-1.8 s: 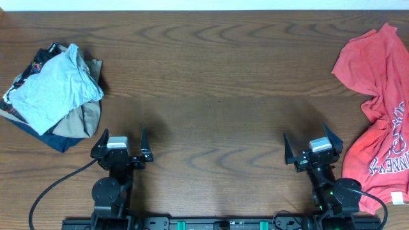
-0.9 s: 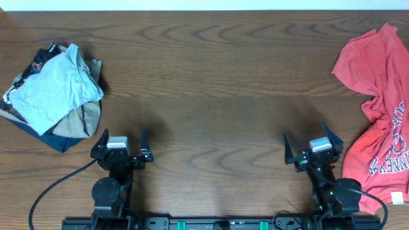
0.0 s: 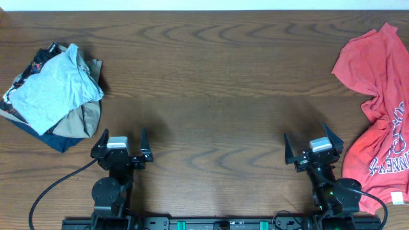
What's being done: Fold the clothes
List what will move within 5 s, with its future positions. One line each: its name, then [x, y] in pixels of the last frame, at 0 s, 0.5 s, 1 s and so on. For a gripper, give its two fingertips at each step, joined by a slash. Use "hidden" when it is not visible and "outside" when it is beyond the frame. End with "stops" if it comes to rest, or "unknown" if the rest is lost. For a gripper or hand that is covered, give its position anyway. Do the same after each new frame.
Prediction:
red printed T-shirt: [382, 116] [382, 116] [382, 116] [382, 116] [382, 116] [382, 116] [382, 116] [343, 121] [308, 125] [291, 128] [291, 128]
robot's left gripper: [109, 130]/[143, 131] [109, 130]/[143, 131] [119, 133]/[149, 134] [130, 127]/[159, 125] [133, 128]/[162, 125] [134, 128]/[162, 125] [134, 128]/[162, 125] [134, 120]/[162, 118] [134, 119]/[162, 117] [151, 128]/[176, 122] [190, 137]/[210, 133]
robot's right gripper: [285, 134]/[320, 124] [286, 133]/[321, 124] [292, 136]/[326, 130] [293, 135]/[328, 132] [328, 150]/[359, 168] [340, 170]/[354, 181] [347, 178]/[347, 178] [297, 144]/[297, 144] [217, 137]/[231, 129] [266, 142]/[295, 144] [288, 145]/[319, 153]

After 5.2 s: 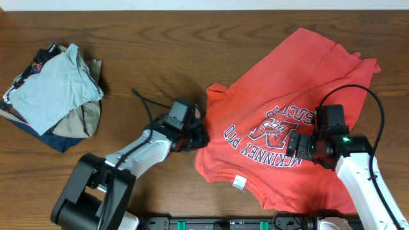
red printed T-shirt: [291, 128] [245, 108] [222, 98] [221, 98] [221, 98] [220, 98] [212, 97] [205, 97] [205, 98] [204, 96] [204, 94]
robot's left gripper: [206, 139]/[210, 139] [175, 80]/[176, 79] [148, 109]/[170, 92] [172, 165]/[197, 151] [192, 176]/[214, 165] [198, 170]/[199, 169] [155, 152]/[155, 152] [137, 146]/[137, 145] stops
robot's right gripper: [290, 147]/[322, 155] [293, 147]/[325, 155] [293, 140]/[324, 150] [293, 142]/[324, 152] [293, 142]/[324, 152] [293, 143]/[324, 153] [295, 140]/[324, 149] [299, 128]/[324, 140] [294, 117]/[313, 126] [311, 112]/[311, 112] [327, 114]/[339, 117]

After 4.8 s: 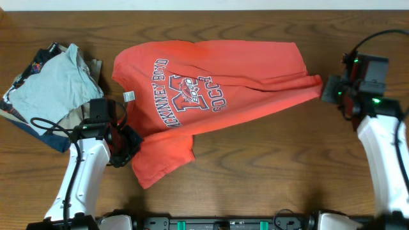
red printed T-shirt: [203, 93] [205, 95] [206, 95] [206, 95] [210, 92] [226, 92] [247, 97] [251, 95] [221, 47] [210, 34] [239, 70]
robot's left gripper: [137, 146]/[137, 145] [137, 146]/[137, 146] [137, 146]/[137, 146] [137, 146]/[137, 146] [134, 135]/[135, 135] [116, 95]/[117, 95] [71, 69]/[72, 69] [127, 44]/[128, 44] outside [117, 26]/[118, 25] [156, 116]/[157, 116]
robot's right gripper: [330, 86]/[336, 87] [317, 126]/[336, 132] [307, 122]/[324, 129] [313, 122]/[313, 122] [319, 118]/[319, 118] [360, 91]/[360, 91] outside [401, 43]/[401, 43] outside outside [365, 108]/[365, 108]

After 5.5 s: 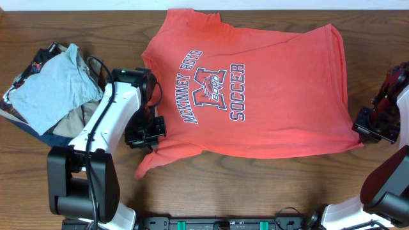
red printed T-shirt: [245, 91] [245, 96] [244, 87] [244, 83] [244, 82] [244, 82] [244, 82] [243, 82] [244, 87] [244, 97] [243, 102]
robot's left gripper: [156, 150]/[156, 150] [152, 143]/[153, 143] [160, 110]/[160, 110] [159, 88]/[160, 88] [150, 93]/[164, 86] [137, 112]/[157, 103] [138, 116]/[150, 111] [135, 120]/[149, 114] [142, 120]/[142, 120] [136, 145]/[137, 144] [133, 122]/[146, 118]
robot's right gripper: [362, 143]/[362, 143] [374, 141]/[374, 141] [365, 114]/[365, 114] [360, 98]/[360, 98] [347, 88]/[354, 93] [342, 111]/[352, 117] [343, 122]/[343, 122] [343, 122]/[343, 122] [345, 128]/[345, 128] [348, 136]/[348, 136] [347, 125]/[359, 133]

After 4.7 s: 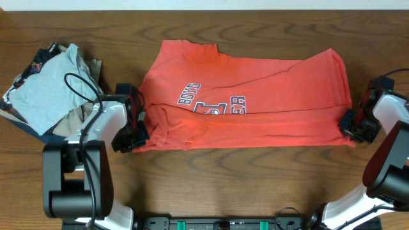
robot's left gripper: [132, 146]/[139, 143] [157, 122]/[171, 122] [182, 141]/[196, 147] [188, 142]/[189, 143] [186, 105]/[187, 106] [180, 95]/[181, 95] stops
robot's right gripper: [345, 135]/[352, 139] [347, 119]/[359, 127] [343, 119]/[355, 127] [344, 120]/[354, 126] [344, 114]/[352, 119] [338, 117]/[345, 122] [344, 115]/[345, 115] [340, 115]/[349, 120] [344, 113]/[350, 116] [345, 114]/[348, 116] [346, 112]/[352, 116]

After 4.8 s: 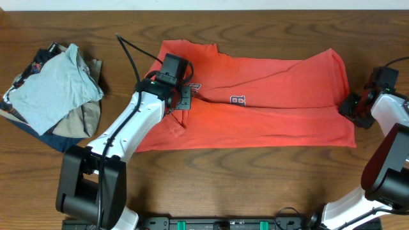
red printed T-shirt: [243, 102] [243, 102] [243, 102] [243, 102] [243, 102] [243, 102] [243, 102] [244, 111] [245, 122] stops
robot's left gripper: [179, 97]/[180, 97] [179, 97]/[180, 97] [179, 97]/[180, 97] [179, 97]/[180, 97] [170, 91]/[183, 92] [142, 109]/[154, 108] [146, 130]/[157, 128] [148, 153]/[159, 150] [147, 160]/[160, 156] [151, 84]/[173, 81] [151, 65]/[171, 62]
robot's right gripper: [344, 112]/[352, 117] [345, 111]/[353, 117] [344, 114]/[349, 118] [348, 112]/[348, 112] [347, 93]/[354, 99] [338, 117]/[343, 120] [331, 126]/[338, 129] [338, 142]/[346, 147] [340, 144]/[351, 151] [330, 103]/[356, 115] [326, 102]/[351, 114]

